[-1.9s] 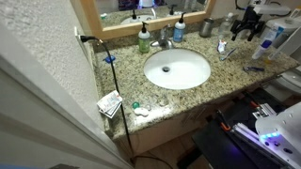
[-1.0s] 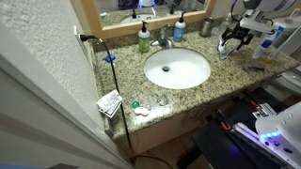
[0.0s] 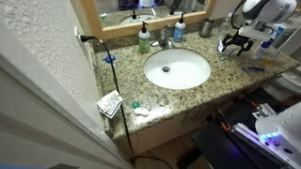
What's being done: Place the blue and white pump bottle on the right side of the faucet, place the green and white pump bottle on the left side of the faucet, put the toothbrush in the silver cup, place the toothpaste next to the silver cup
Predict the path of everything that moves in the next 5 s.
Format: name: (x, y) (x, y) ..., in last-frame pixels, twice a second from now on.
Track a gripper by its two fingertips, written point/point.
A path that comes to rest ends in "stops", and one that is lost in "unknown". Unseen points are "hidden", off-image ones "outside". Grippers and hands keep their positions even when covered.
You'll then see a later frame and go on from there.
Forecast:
blue toothbrush: (229, 54) (229, 54) (229, 54) (229, 55) (217, 55) (233, 48) (245, 34) (243, 5) (233, 1) (217, 1) (214, 4)
crumpled toothpaste tube: (222, 46) (222, 46) (222, 46) (222, 46) (216, 47) stops
gripper: (237, 55)/(223, 51) (236, 59)/(223, 55) (235, 58)/(225, 55) (232, 57)/(230, 56) (215, 58)/(214, 57) (235, 49)/(234, 49) (245, 40)/(244, 39) outside outside outside outside

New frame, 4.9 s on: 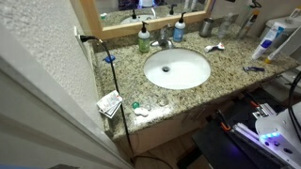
blue toothbrush: (214, 3) (211, 9) (208, 16) (206, 19) (205, 21) stops
gripper: outside (211, 3)/(211, 2) (208, 10)/(208, 9) (209, 14)/(209, 12) (216, 10)/(214, 2) (246, 2)/outside (254, 14)/(237, 7) (240, 33)/(227, 26) (230, 43)/(218, 36) (220, 48)/(210, 41) (213, 52)/(205, 46)

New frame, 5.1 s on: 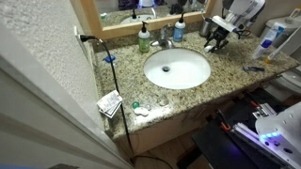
crumpled toothpaste tube: (214, 47) (213, 44) (210, 40) (204, 35) (196, 31) (195, 33) (193, 34) stops
gripper: (212, 52)/(206, 47) (211, 51)/(207, 48) (211, 45)/(206, 43) (201, 41)/(197, 39) (196, 37)/(192, 35) (194, 38)/(190, 36) (192, 40)/(188, 38) (197, 37)/(187, 33) (219, 35)/(205, 33) (248, 34)/(231, 33) (258, 31)/(240, 30)

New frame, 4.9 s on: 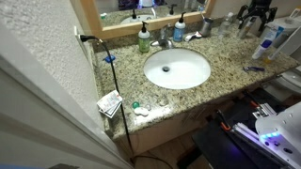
white tube with yellow cap: (279, 49) (279, 49) (279, 49) (279, 49) (279, 49) (279, 49) (279, 49) (280, 50) (282, 48) (294, 33) (287, 9)
gripper: (259, 31)/(241, 30) (262, 30)/(243, 28) (297, 26)/(275, 22) outside/(291, 24) (299, 41)/(280, 36) (298, 42)/(278, 37) (295, 44)/(280, 41) (289, 43)/(285, 42) (286, 41)/(286, 41) outside outside

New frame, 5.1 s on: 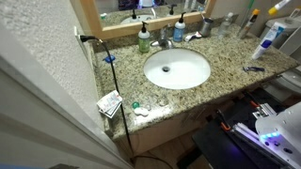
white tube with yellow cap: (283, 3) hidden (251, 1) (248, 3) (238, 12) (235, 18) (233, 21) stops
gripper: outside outside outside outside (245, 7)/(245, 7) (242, 15)/(242, 15) (239, 16)/(239, 16) (250, 5)/outside outside outside outside

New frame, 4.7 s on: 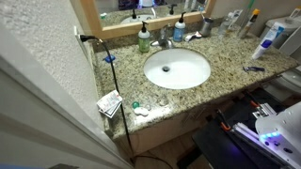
gripper: outside outside outside outside outside (212, 5)/(194, 6) (194, 11)/(178, 13) (186, 18)/(170, 19) (178, 20)/(164, 20) (177, 23)/(163, 23) (177, 25)/(164, 26)

